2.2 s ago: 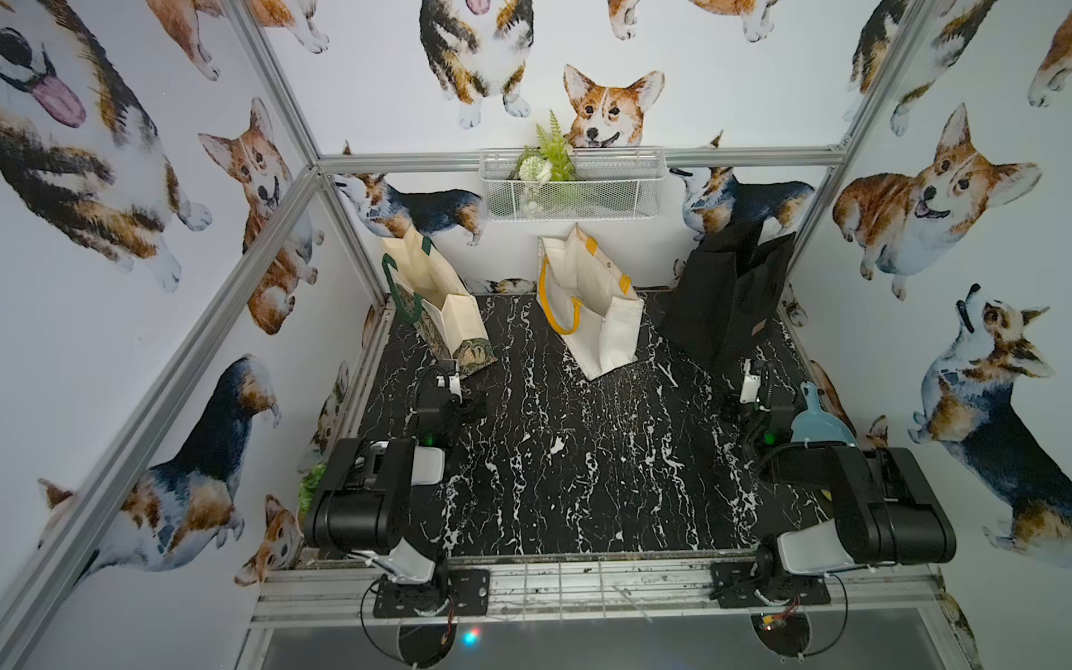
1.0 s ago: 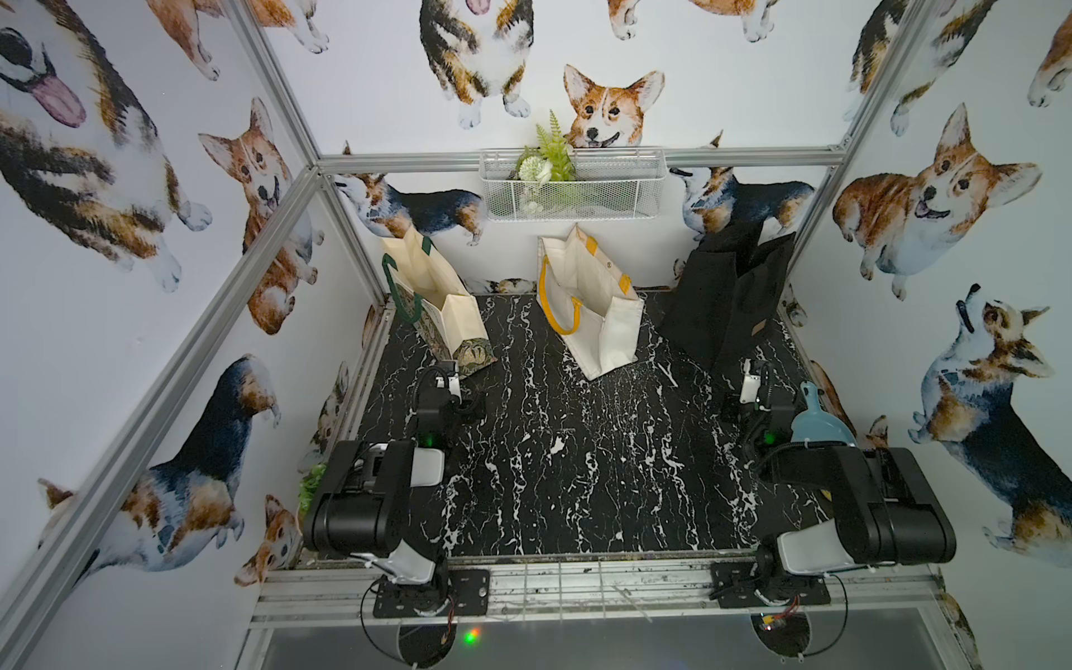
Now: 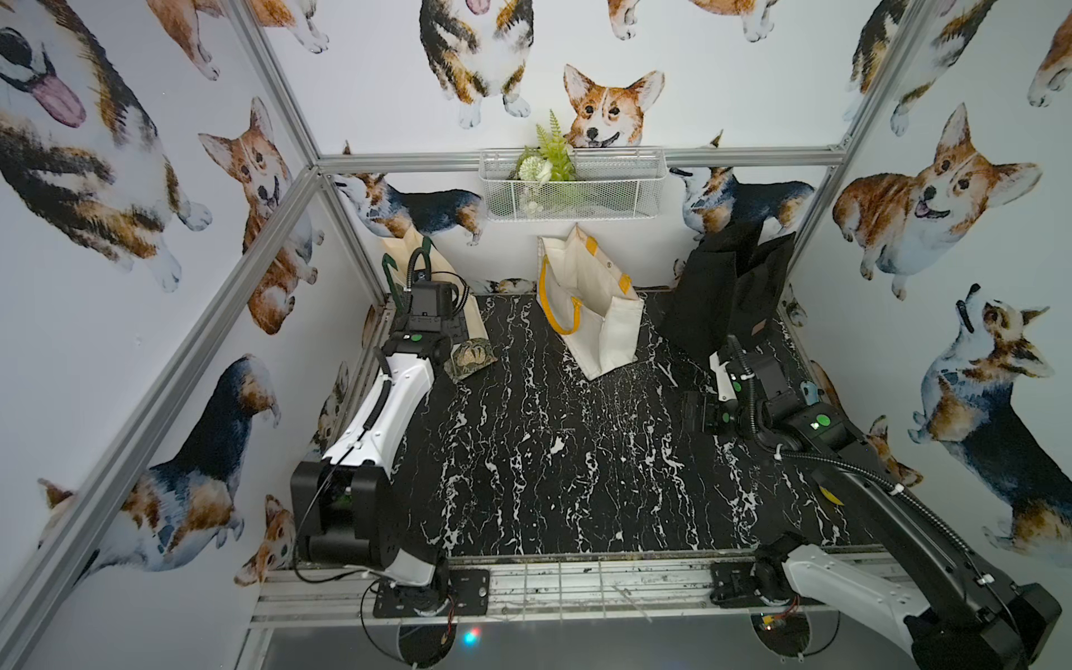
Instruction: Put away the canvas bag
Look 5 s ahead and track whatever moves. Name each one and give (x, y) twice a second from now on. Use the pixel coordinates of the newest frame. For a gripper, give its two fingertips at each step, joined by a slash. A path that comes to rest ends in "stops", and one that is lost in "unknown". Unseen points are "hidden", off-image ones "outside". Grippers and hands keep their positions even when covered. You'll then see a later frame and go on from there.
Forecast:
cream canvas bag with green handles: (437, 307) (437, 307) (470, 327) (541, 372) (615, 418) (631, 428) (630, 435) stops
robot's left gripper: (415, 326)/(451, 319) (440, 314)/(440, 314) (459, 330)/(460, 330) (560, 404)/(561, 405) (629, 438)/(631, 439) (607, 440)/(644, 456) (518, 435)/(552, 441) (560, 410)/(592, 414) (571, 402)/(603, 406) (573, 406)/(604, 408) (564, 405)/(595, 408)
robot's right gripper: (673, 408)/(713, 412) (673, 425)/(712, 429) (681, 417)/(724, 419) (692, 422)/(737, 424) (703, 420)/(750, 424) (713, 403)/(763, 403) (649, 381)/(688, 379) (600, 362)/(635, 361) (581, 371)/(616, 364) (585, 373)/(617, 361) (598, 380)/(608, 375)

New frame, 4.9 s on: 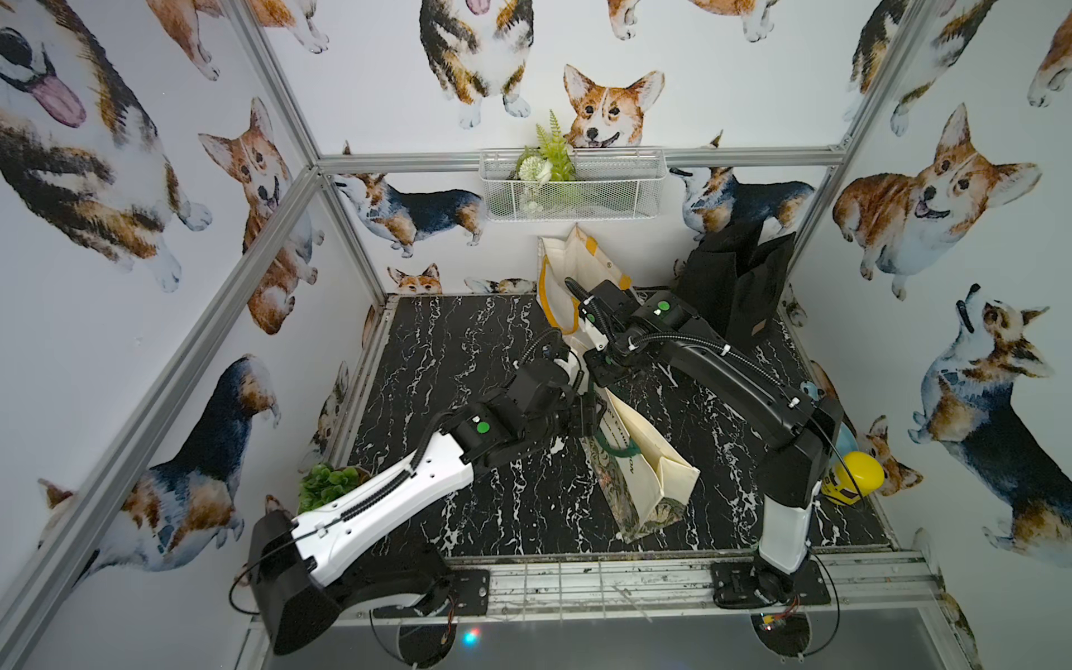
cream canvas bag with green handles: (632, 441) (647, 446) (663, 451) (680, 460) (693, 479) (683, 477) stops
robot's left gripper: (572, 404)/(603, 407) (520, 415)/(553, 419) (510, 413)/(544, 420) (531, 426)/(561, 438) (536, 429)/(565, 441) (551, 490)/(575, 507) (554, 487)/(581, 505) (553, 484)/(581, 502) (560, 487)/(588, 505) (553, 477)/(583, 491) (554, 459)/(584, 469)
robot's right gripper: (594, 379)/(607, 373) (608, 380)/(609, 380) (628, 387)/(629, 386) (647, 429)/(647, 427) (643, 454)/(643, 451) (636, 480)/(639, 440) (621, 449)/(644, 424) (621, 409)/(649, 401) (604, 443)/(629, 424) (602, 475)/(620, 448) (600, 476)/(613, 451)

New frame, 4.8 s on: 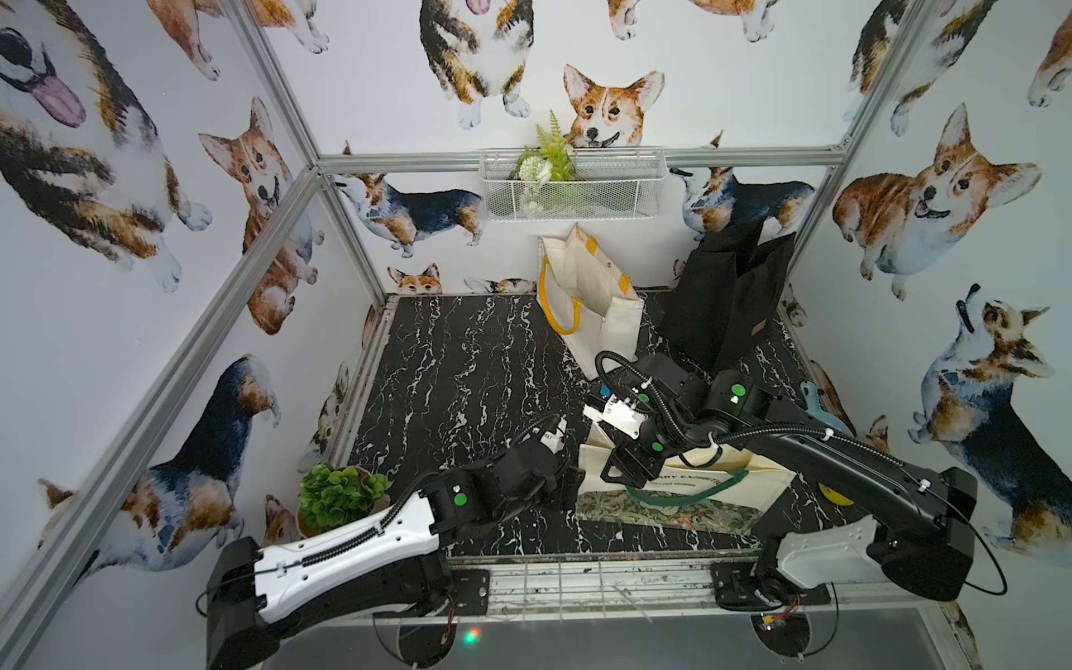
cream canvas bag with green handles: (680, 481) (677, 481) (673, 482) (672, 492) (670, 521) (667, 521) (664, 518) (665, 516) (670, 523) (665, 520) (654, 507)
robot's left gripper: (551, 463)/(581, 474) (557, 458)/(586, 469) (555, 457)/(584, 467) (551, 451)/(580, 467) (559, 444)/(583, 480) (580, 457)/(597, 497) (586, 463)/(597, 487) (592, 472)/(593, 473) (595, 482)/(596, 483) (589, 473)/(601, 497) (589, 479)/(593, 485)
robot's right gripper: (603, 478)/(618, 452) (596, 460)/(606, 442) (594, 449)/(595, 448) (600, 444)/(601, 442) (607, 475)/(607, 473) (604, 486)/(604, 485) (608, 446)/(608, 445) (611, 450)/(612, 449) (594, 472)/(596, 463) (592, 458)/(593, 456) (592, 446)/(593, 444)

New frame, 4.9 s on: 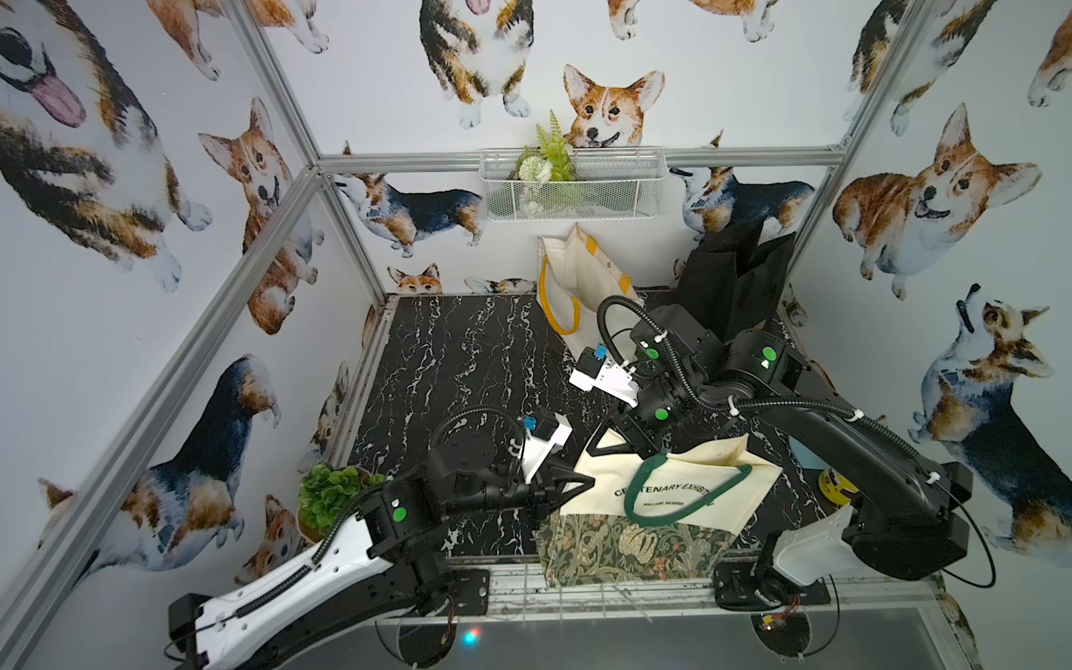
cream canvas bag with green handles: (653, 509) (659, 496) (665, 482) (671, 482) (677, 484) (671, 491) (663, 500) (648, 510) (620, 506) (596, 489) (593, 464)
robot's left gripper: (591, 482)/(592, 484) (587, 481)/(588, 483) (580, 489)/(581, 491) (576, 494)/(577, 495) (573, 500)/(573, 500) (575, 482)/(586, 498) (609, 474)/(615, 483) (602, 492)/(603, 493) (569, 488)/(569, 489) (549, 468)/(549, 469) (544, 444)/(545, 445)
robot's right gripper: (591, 449)/(591, 447) (601, 435)/(602, 433) (603, 428)/(604, 426) (608, 424)/(609, 422) (615, 420)/(616, 418) (610, 431)/(611, 429) (595, 450)/(596, 448) (583, 469)/(588, 454) (608, 497)/(610, 480) (645, 496)/(649, 480) (668, 505)/(675, 480)

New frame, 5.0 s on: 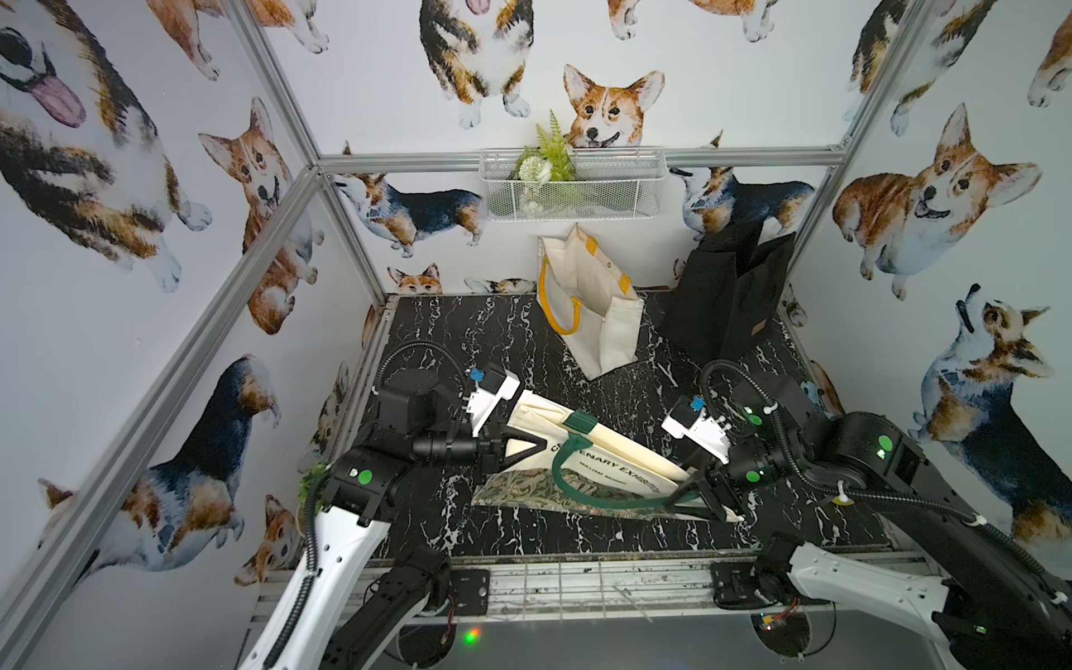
cream canvas bag with green handles: (593, 464) (598, 462) (587, 462) (554, 446) (542, 401) (538, 385) (524, 391) (519, 398) (514, 399) (512, 392) (509, 389)
robot's left gripper: (544, 444)/(545, 445) (546, 440)/(546, 441) (539, 426)/(539, 426) (527, 380)/(531, 380) (500, 341)/(525, 340) (483, 367)/(509, 368) (550, 437)/(575, 458) (517, 420)/(546, 440) (506, 428)/(534, 445) (507, 429)/(537, 446) (536, 432)/(565, 450)
robot's right gripper: (667, 505)/(675, 480) (692, 486)/(699, 471) (677, 486)/(679, 484) (604, 466)/(605, 466) (581, 422)/(582, 423) (568, 393)/(568, 395) (553, 415)/(553, 417) (550, 414)/(551, 416) (547, 407)/(547, 409) (546, 399)/(546, 402) (539, 401)/(539, 403)

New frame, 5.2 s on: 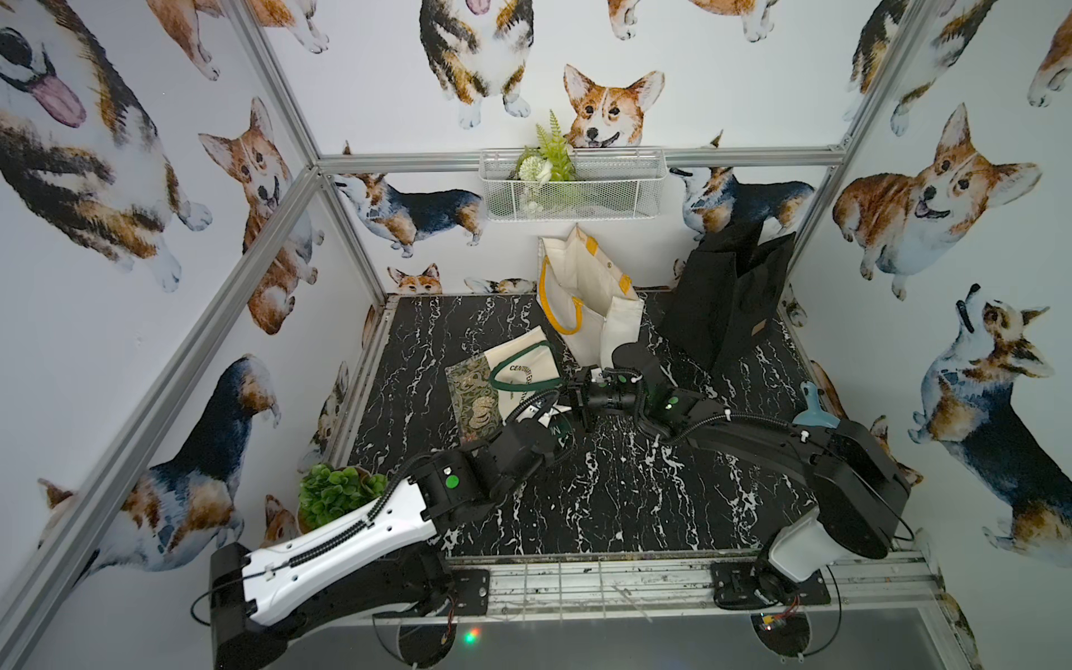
cream canvas bag with green handles: (507, 389) (521, 406) (526, 414) (526, 415) (531, 413) (550, 406) (565, 398) (575, 392) (583, 396) (589, 411) (618, 434)
robot's left gripper: (524, 425)/(553, 441) (517, 428)/(528, 433) (528, 441)/(530, 442) (536, 444)/(537, 445) (540, 444)/(542, 445) (550, 441)/(553, 442) (549, 445)/(551, 446) (545, 449)/(552, 452) (550, 458)/(552, 459) (552, 473)/(555, 475) (588, 489)/(590, 490)
robot's right gripper: (538, 400)/(539, 403) (551, 403)/(552, 405) (569, 418)/(572, 427) (565, 426)/(570, 437) (566, 431)/(567, 434) (584, 420)/(585, 422) (595, 411)/(596, 414) (609, 402)/(610, 405) (614, 415)/(615, 418) (622, 449)/(623, 451) (644, 435)/(645, 437)

